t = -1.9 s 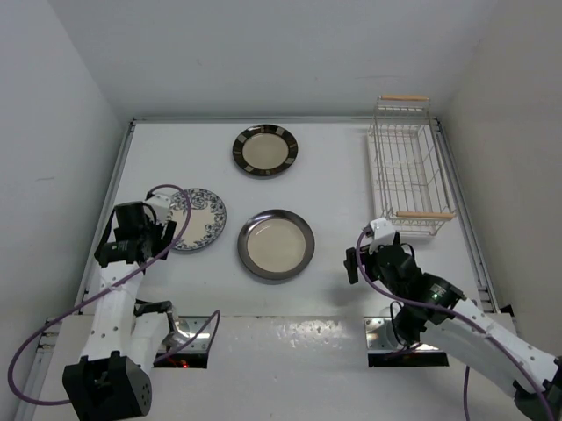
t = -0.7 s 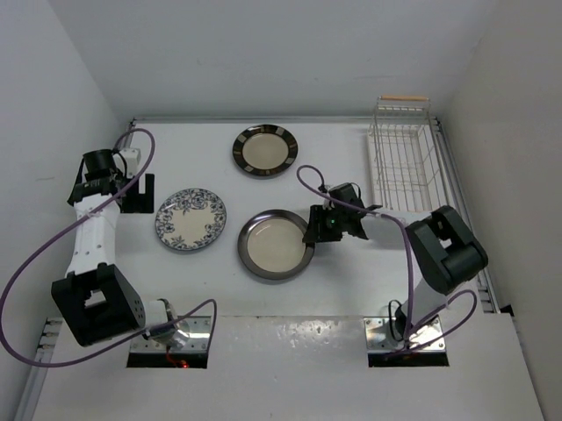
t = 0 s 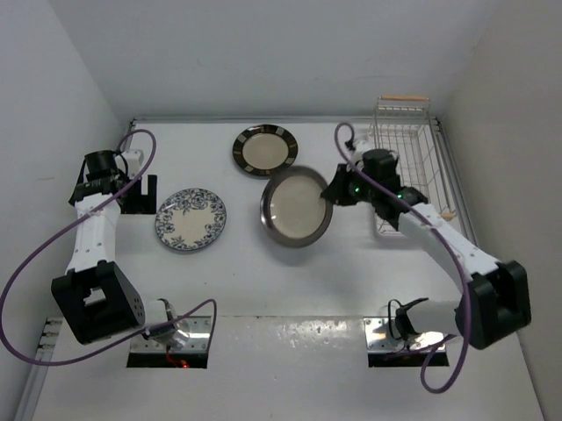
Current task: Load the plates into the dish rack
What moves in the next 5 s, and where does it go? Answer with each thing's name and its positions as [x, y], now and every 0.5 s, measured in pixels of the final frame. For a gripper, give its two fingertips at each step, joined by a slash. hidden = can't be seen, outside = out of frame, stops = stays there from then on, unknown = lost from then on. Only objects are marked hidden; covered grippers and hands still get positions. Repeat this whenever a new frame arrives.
cream plate with grey metallic rim: [297, 206] [408, 133] [428, 168] [432, 178] stops
blue floral plate: [191, 219] [191, 219] [191, 219] [191, 219] [191, 219] [191, 219] [191, 219] [202, 225] [216, 227] [229, 226] [276, 185]
robot's left gripper: [123, 208]/[154, 209] [125, 209]/[155, 210] [126, 209]/[157, 210] [127, 209]/[157, 210] [128, 210]/[158, 211] [129, 210]/[159, 213] [144, 231]/[169, 231] [173, 222]/[173, 222] [206, 198]/[206, 198] [222, 199]/[222, 199] [188, 175]/[207, 187]
robot's right gripper: [323, 193]/[325, 193] [437, 121]/[439, 121] [449, 150]/[451, 150] [448, 140]/[450, 140] [444, 154]/[446, 154] [438, 158]/[450, 155] [431, 143]/[468, 137] [376, 154]/[410, 139] [292, 212]/[309, 196] [256, 217]/[259, 214] [291, 190]/[293, 189]

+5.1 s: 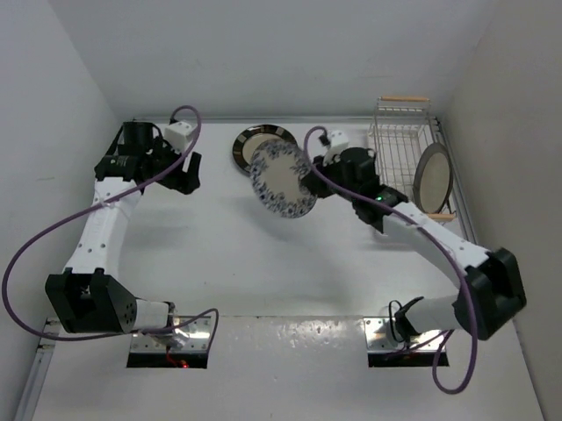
blue floral plate: [284, 178] [418, 105] [416, 166] [418, 171] [417, 172] [414, 174] [412, 180] stops
robot's left gripper: [178, 173]/[199, 183] [156, 177]/[180, 182] [157, 179]/[181, 184] [157, 179]/[181, 184] [158, 180]/[182, 185] [158, 180]/[182, 186] [158, 180]/[182, 186] [161, 182]/[185, 188] [167, 185]/[189, 190] [160, 196]/[182, 199] [154, 197]/[176, 199]
robot's right gripper: [304, 177]/[307, 176] [433, 117]/[437, 117] [431, 171]/[435, 171] [431, 176]/[435, 176] [432, 173]/[436, 174] [428, 175]/[432, 175] [418, 177]/[434, 177] [413, 153]/[443, 152] [314, 127]/[336, 126] [290, 156]/[304, 164] [284, 149]/[285, 150]

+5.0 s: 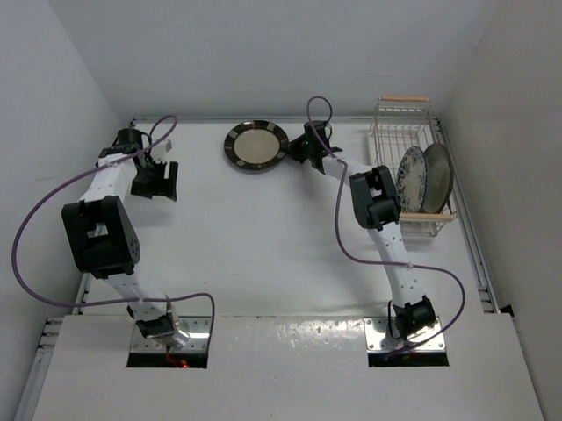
cream plate with black patterned rim: [256, 146] [279, 149] [323, 129] [398, 131] [409, 148] [402, 168] [399, 178] stops
robot's left gripper: [154, 197]/[176, 199] [156, 195]/[177, 197] [159, 189]/[180, 191] [168, 186]/[188, 189] stops
robot's right gripper: [284, 149]/[285, 150] [297, 145]/[298, 145] [349, 121]/[350, 121] [427, 103]/[428, 103] [429, 113]/[430, 113] [414, 140]/[415, 140] [409, 151]/[410, 150] [415, 138]/[416, 137] [409, 149]/[410, 149] [393, 153]/[416, 146] [401, 130]/[440, 122]

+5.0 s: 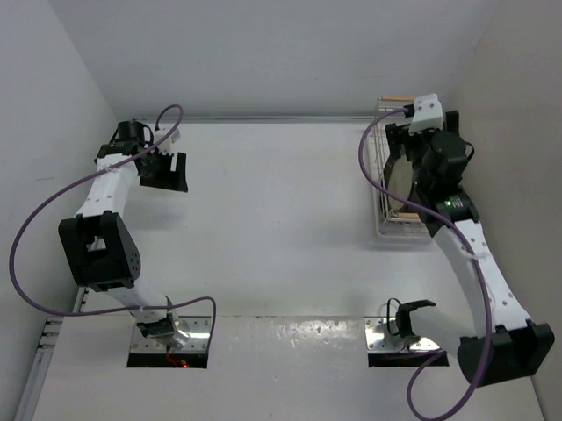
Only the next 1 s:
robot's left gripper: [167, 186]/[188, 189] [165, 187]/[186, 190] [160, 197]/[182, 202]
robot's right gripper: [401, 130]/[440, 122] [396, 203]/[433, 205] [392, 237]/[423, 249]

